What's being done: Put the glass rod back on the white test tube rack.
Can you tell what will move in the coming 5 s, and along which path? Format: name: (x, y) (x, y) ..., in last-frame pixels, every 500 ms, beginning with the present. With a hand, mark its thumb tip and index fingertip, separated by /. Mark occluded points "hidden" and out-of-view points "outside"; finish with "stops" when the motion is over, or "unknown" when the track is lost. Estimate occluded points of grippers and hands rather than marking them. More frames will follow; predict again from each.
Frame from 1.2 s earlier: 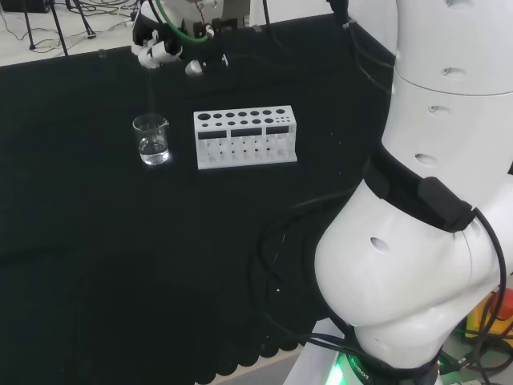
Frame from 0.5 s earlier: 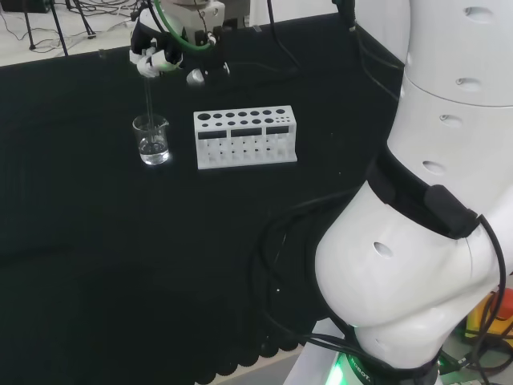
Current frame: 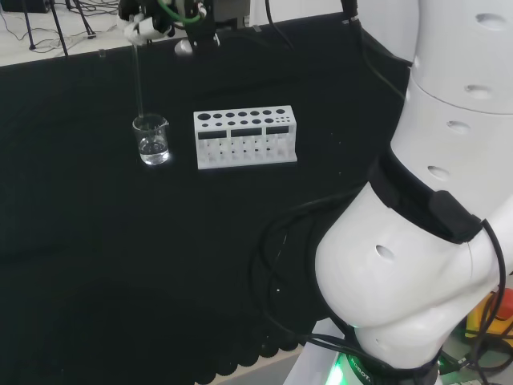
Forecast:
clear glass rod: (137, 72) (163, 54) (188, 35) (223, 32) (257, 28) (253, 38) (248, 48) (247, 56) (247, 65) (248, 72) (249, 77)
five-fingered robot hand: (130, 30)/(136, 39) (157, 15)/(163, 22) (184, 0)/(190, 4) (220, 0)/(226, 2) (256, 0)/(262, 0) (251, 5)/(257, 9) (246, 9)/(251, 18) (246, 18)/(251, 28) (247, 27)/(253, 37) (248, 34)/(254, 45) (248, 41)/(254, 51)

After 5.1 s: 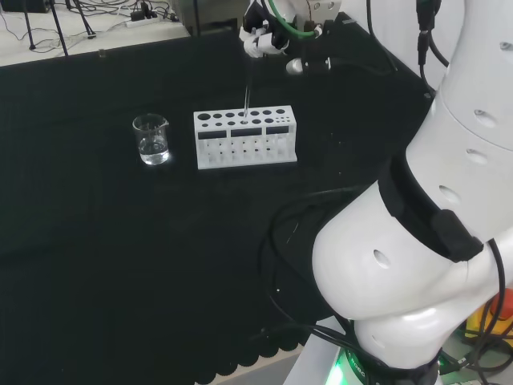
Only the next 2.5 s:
clear glass rod: (249, 79) (249, 96) (245, 100) (245, 102) stops
five-fingered robot hand: (248, 43)/(254, 52) (249, 61)/(255, 71) (243, 63)/(248, 73) (241, 61)/(249, 75) (239, 60)/(250, 77) (237, 58)/(251, 79)

